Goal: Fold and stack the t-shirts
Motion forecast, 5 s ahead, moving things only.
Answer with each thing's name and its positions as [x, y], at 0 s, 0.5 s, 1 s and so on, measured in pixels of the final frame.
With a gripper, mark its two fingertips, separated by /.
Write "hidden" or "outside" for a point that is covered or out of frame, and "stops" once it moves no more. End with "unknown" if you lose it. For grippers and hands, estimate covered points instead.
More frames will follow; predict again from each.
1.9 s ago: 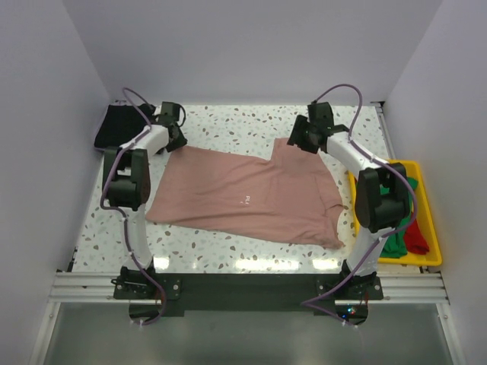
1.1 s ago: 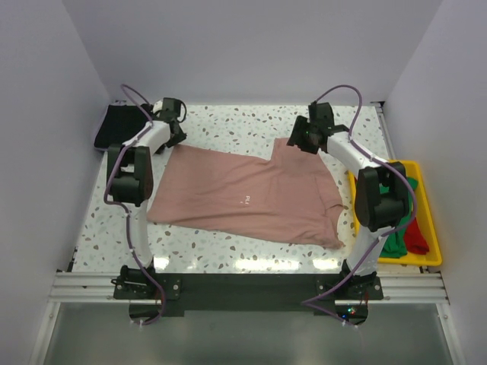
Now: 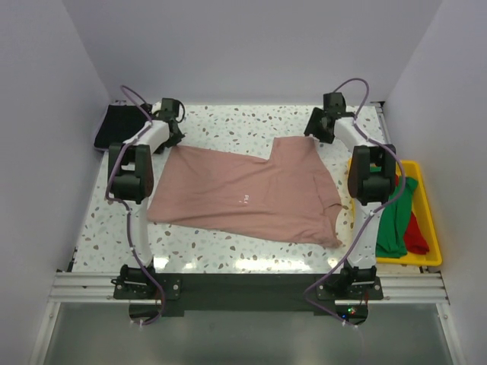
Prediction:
pink t-shirt: [250, 194] [250, 193] [248, 189] [246, 180] [243, 179] [241, 182] [239, 186] stops
robot's left gripper: [174, 143]/[174, 143] [175, 143]/[175, 143] [171, 142]/[171, 142] [170, 129]/[170, 129] [162, 131]/[162, 131] [160, 136]/[160, 136] [157, 144]/[157, 144] [155, 164]/[156, 163] [150, 158]/[157, 151] [157, 158]/[163, 152] [157, 157]/[163, 152]
robot's right gripper: [307, 135]/[319, 140] [305, 139]/[314, 142] [307, 130]/[307, 130] [310, 121]/[310, 121] [314, 132]/[314, 132] [319, 155]/[319, 155] [321, 173]/[321, 173] [316, 185]/[320, 187] [300, 169]/[312, 173] [284, 166]/[296, 168] [284, 177]/[284, 177]

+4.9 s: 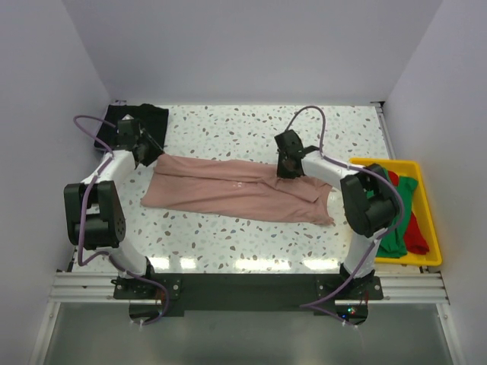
robot's left gripper: [157, 157]/[163, 152] [158, 160]/[163, 154] [158, 160]/[163, 154] [158, 163]/[162, 159] [161, 168]/[165, 164] [161, 172]/[162, 170] [160, 168]/[160, 168] [159, 167]/[159, 167] [156, 164]/[163, 159] [182, 169]/[185, 168] [183, 168]/[185, 167]
robot's right gripper: [283, 175]/[283, 175] [275, 184]/[275, 184] [262, 199]/[268, 199] [260, 187]/[268, 187] [260, 198]/[267, 197] [265, 202]/[266, 202] [267, 197]/[267, 197] [271, 207]/[271, 207] [267, 208]/[278, 207] [299, 186]/[307, 188] [301, 159]/[306, 161]

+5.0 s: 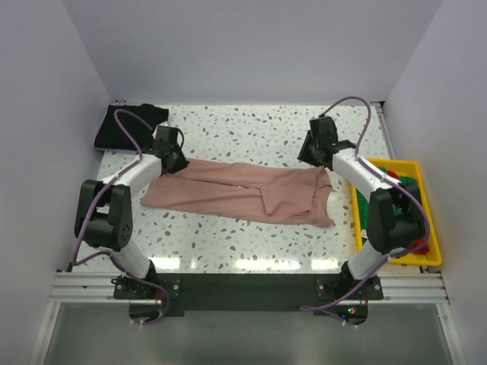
pink t-shirt: [239, 191] [239, 191] [240, 188] [252, 188] [265, 195] [263, 196] [263, 196] [265, 193] [271, 186] stops
robot's left gripper: [183, 167]/[185, 166] [184, 168]/[186, 168] [183, 187]/[184, 187] [208, 210]/[209, 209] [250, 229]/[254, 227] [242, 195]/[248, 194] [222, 217]/[224, 217] [229, 230]/[229, 230] [239, 229]/[242, 228] [246, 213]/[251, 213] [257, 222]/[264, 223]
robot's right gripper: [301, 158]/[306, 160] [316, 182]/[320, 184] [313, 169]/[317, 171] [298, 136]/[303, 137] [264, 121]/[274, 124] [271, 107]/[287, 110] [279, 140]/[292, 142] [276, 136]/[289, 138] [267, 124]/[283, 126] [272, 115]/[288, 117] [281, 191]/[292, 192]

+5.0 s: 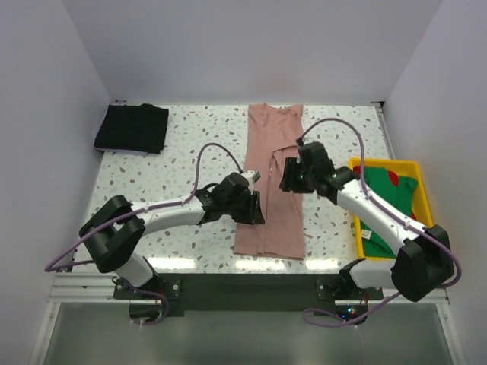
robot's left gripper: [257, 221]/[264, 222] [247, 221]/[255, 222] [225, 237]/[234, 237] [231, 240]/[239, 240] [235, 242]/[237, 242] [232, 243]/[232, 243] [223, 251]/[223, 251] [222, 251]/[222, 251] [222, 251]/[222, 251] [224, 251]/[224, 251] [239, 220]/[239, 220]
robot's right gripper: [282, 185]/[293, 185] [270, 235]/[280, 233] [266, 246]/[276, 244] [270, 245]/[272, 245] [267, 244]/[268, 243] [262, 248]/[265, 248] [270, 247]/[283, 246] [286, 263]/[298, 264] [280, 262]/[288, 264] [287, 262]/[287, 262] [284, 237]/[284, 237]

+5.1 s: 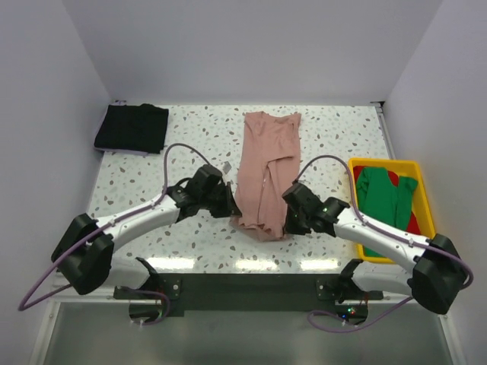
pink t-shirt: [268, 176] [268, 168] [269, 163] [270, 159] stops
robot's left gripper: [240, 214]/[240, 214] [242, 183]/[242, 183] [241, 168]/[241, 168] [241, 157]/[241, 157] [236, 151]/[243, 147] [236, 152]/[239, 150] [258, 174]/[259, 174] [256, 184]/[257, 183] [256, 183]/[257, 182] [249, 147]/[251, 147] [246, 155]/[247, 155]
robot's right gripper: [285, 230]/[285, 230] [286, 197]/[286, 197] [289, 182]/[289, 182] [290, 170]/[290, 170] [292, 157]/[297, 163] [285, 150]/[296, 155] [272, 158]/[286, 159] [276, 150]/[277, 150] [275, 148]/[283, 149] [280, 141]/[295, 143] [289, 154]/[300, 156]

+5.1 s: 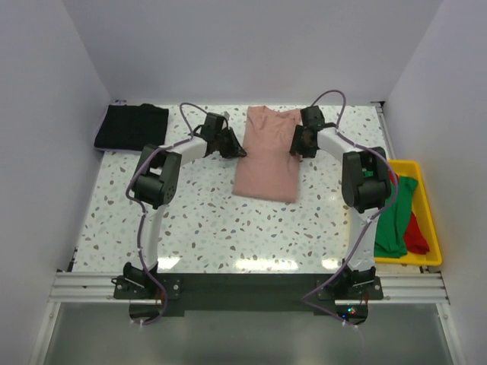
pink t-shirt: [270, 156] [270, 156] [270, 156] [267, 157] [260, 165] [247, 185] [244, 193] [244, 192] [246, 190] stops
robot's left gripper: [245, 154]/[246, 154] [244, 153]/[247, 152] [245, 139]/[249, 137] [254, 157]/[257, 156] [237, 170]/[240, 169] [220, 198]/[224, 196] [220, 192]/[224, 190] [220, 191]/[224, 189] [219, 189]/[223, 187] [220, 163]/[225, 160] [229, 145]/[234, 143]
robot's right gripper: [292, 154]/[302, 157] [296, 155]/[304, 157] [291, 140]/[300, 143] [277, 156]/[287, 158] [267, 167]/[278, 167] [252, 194]/[263, 193] [254, 193]/[266, 192] [269, 196]/[272, 196] [274, 193]/[276, 193] [273, 178]/[281, 179] [267, 144]/[272, 144]

